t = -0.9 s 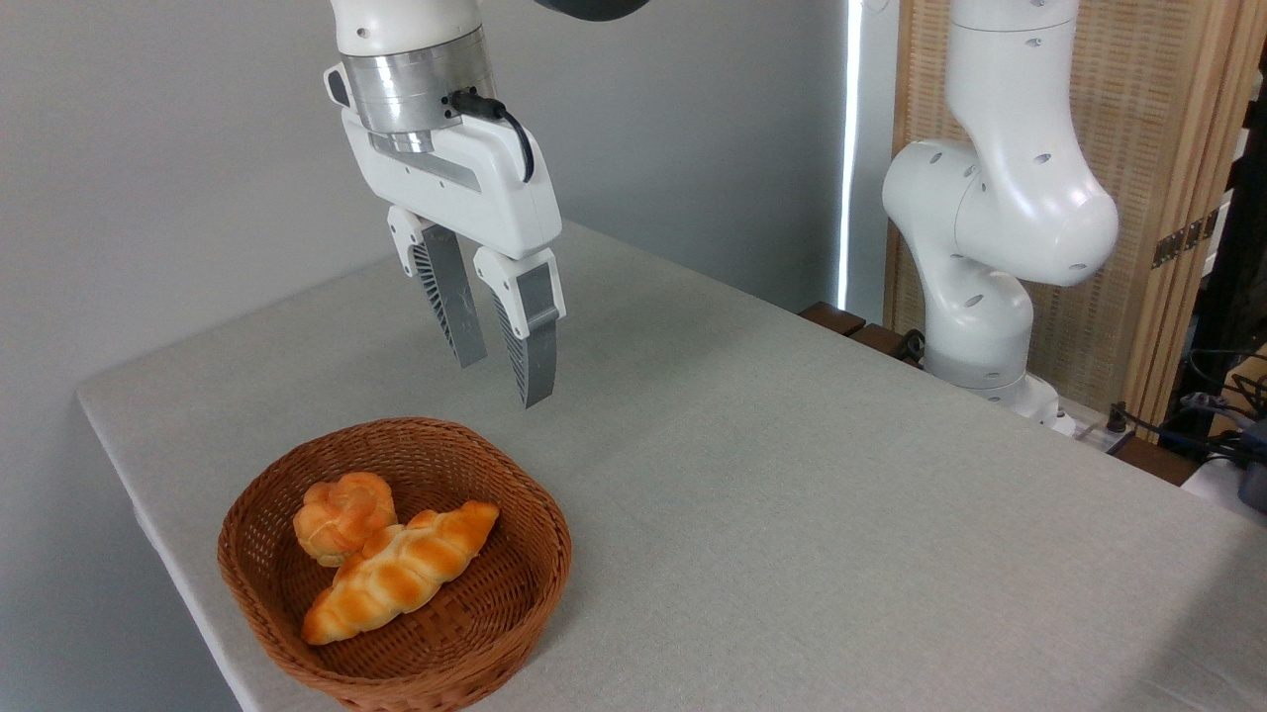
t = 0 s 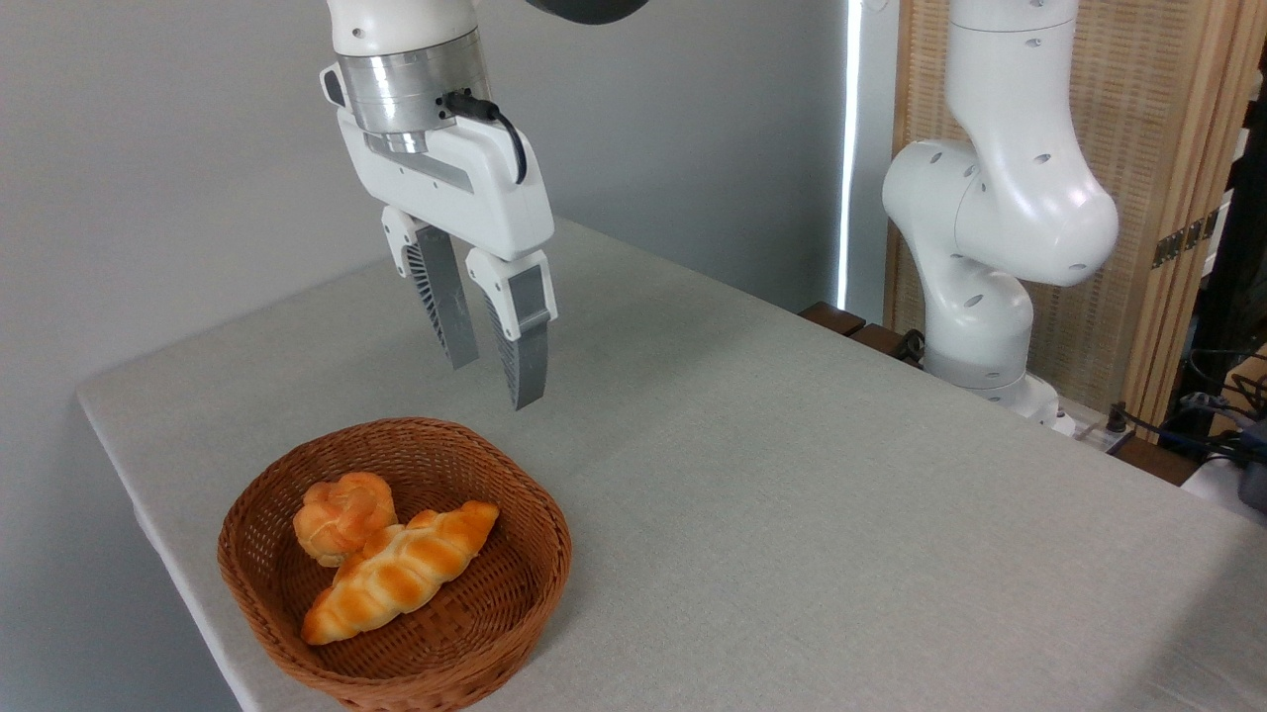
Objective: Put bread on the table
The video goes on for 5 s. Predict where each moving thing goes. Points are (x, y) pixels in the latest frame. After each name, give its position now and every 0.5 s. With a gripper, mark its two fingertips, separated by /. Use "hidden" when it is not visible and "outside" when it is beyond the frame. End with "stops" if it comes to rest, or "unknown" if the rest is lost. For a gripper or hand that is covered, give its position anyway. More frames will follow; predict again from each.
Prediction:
round golden bread roll: (344, 520) (344, 520) (344, 520) (344, 520) (344, 520) (344, 520) (344, 519) (342, 518) (341, 518) (341, 513) (345, 489)
robot gripper: (465, 364)/(527, 405) (404, 398)/(477, 441) (366, 443)/(443, 494) (342, 469)/(417, 518) (319, 481)/(394, 531) (310, 478)/(384, 532) (314, 486)/(386, 535) (320, 491)/(385, 534) (327, 492)/(381, 530) (334, 488)/(378, 521) (339, 464)/(380, 494)

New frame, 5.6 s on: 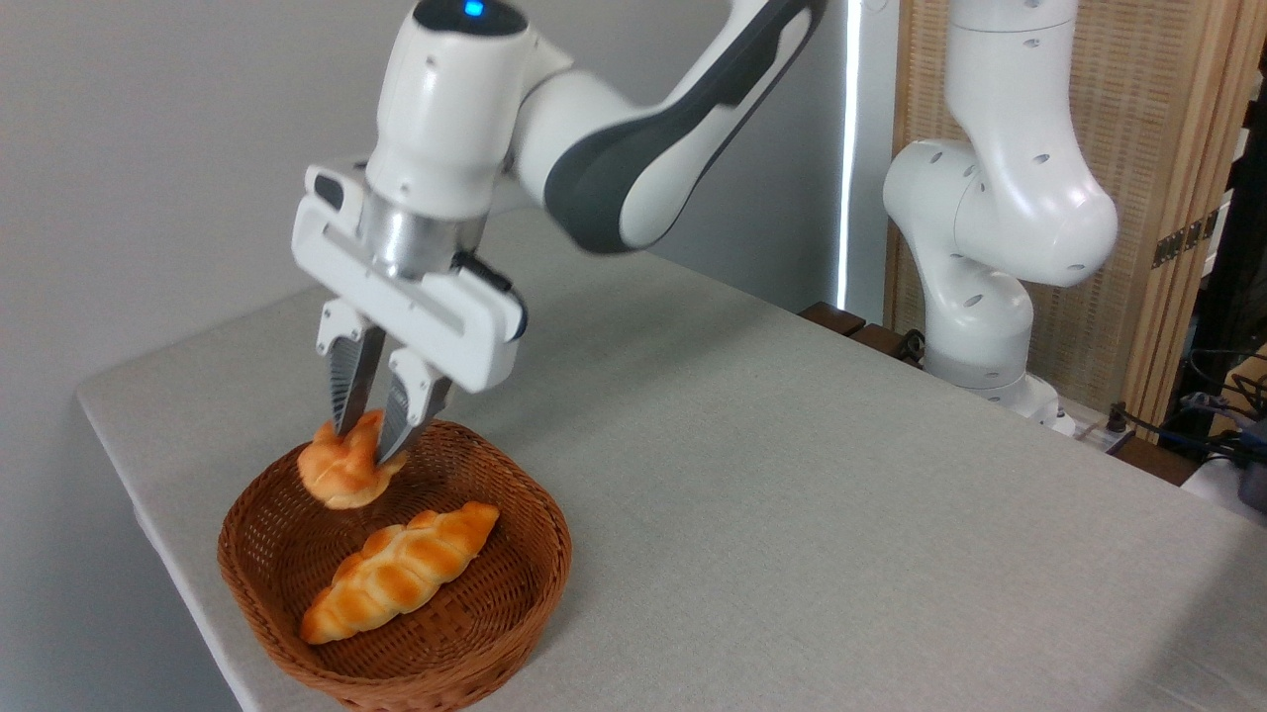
round golden bread roll: (350, 461) (457, 378) (541, 392) (549, 392) (558, 392) (572, 403) (586, 415) (600, 427) stops
robot gripper: (344, 435)/(382, 463) (451, 352)/(491, 380) (536, 364)/(566, 392) (543, 366)/(573, 394) (550, 368)/(580, 396) (524, 351)/(564, 385) (498, 334)/(547, 374) (471, 316)/(531, 364) (469, 323)/(531, 370) (467, 330)/(532, 376) (465, 334)/(533, 380)

